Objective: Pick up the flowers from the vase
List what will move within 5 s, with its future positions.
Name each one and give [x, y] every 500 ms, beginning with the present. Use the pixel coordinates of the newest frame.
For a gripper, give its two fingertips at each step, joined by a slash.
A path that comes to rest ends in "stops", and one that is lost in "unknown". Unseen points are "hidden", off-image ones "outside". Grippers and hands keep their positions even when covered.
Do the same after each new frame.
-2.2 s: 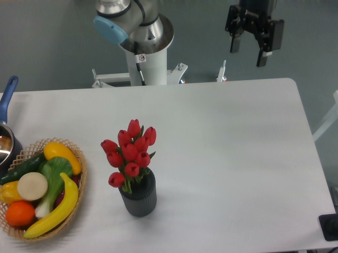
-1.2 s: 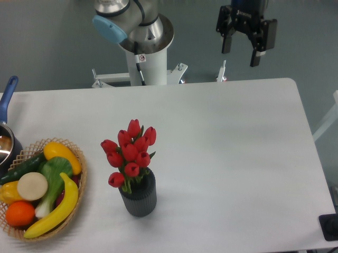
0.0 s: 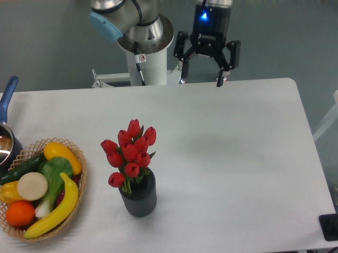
red tulip bouquet: [130, 158] [130, 158] [130, 158] [130, 158] [130, 158] [130, 158] [129, 158] [129, 160] [126, 161] [124, 163] [122, 163]
gripper: [218, 86]/[185, 78] [200, 98]/[170, 88] [191, 117]/[161, 104] [174, 139]/[147, 122] [163, 154]/[139, 135] [150, 160]/[127, 139] [149, 165]/[127, 142] [151, 173]/[129, 150] [145, 177]/[124, 153] [141, 181]/[120, 156] [138, 181]/[117, 155]

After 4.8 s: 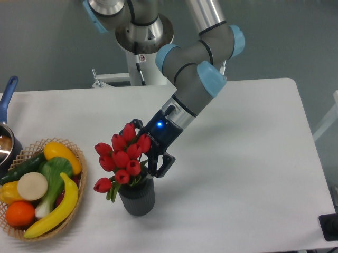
red tulip bouquet: [124, 163] [120, 162] [116, 162] [119, 160] [121, 152] [126, 142] [132, 131] [138, 120] [149, 108] [165, 101] [170, 100]
gripper: [139, 181]/[118, 155] [134, 180]/[116, 158] [129, 177]/[117, 163] [130, 176]/[118, 161] [129, 169]/[117, 155] [130, 161]/[116, 146] [137, 151]/[121, 136] [143, 141]/[126, 126] [152, 131]/[134, 115] [168, 123]/[148, 107] [174, 122]/[154, 106]

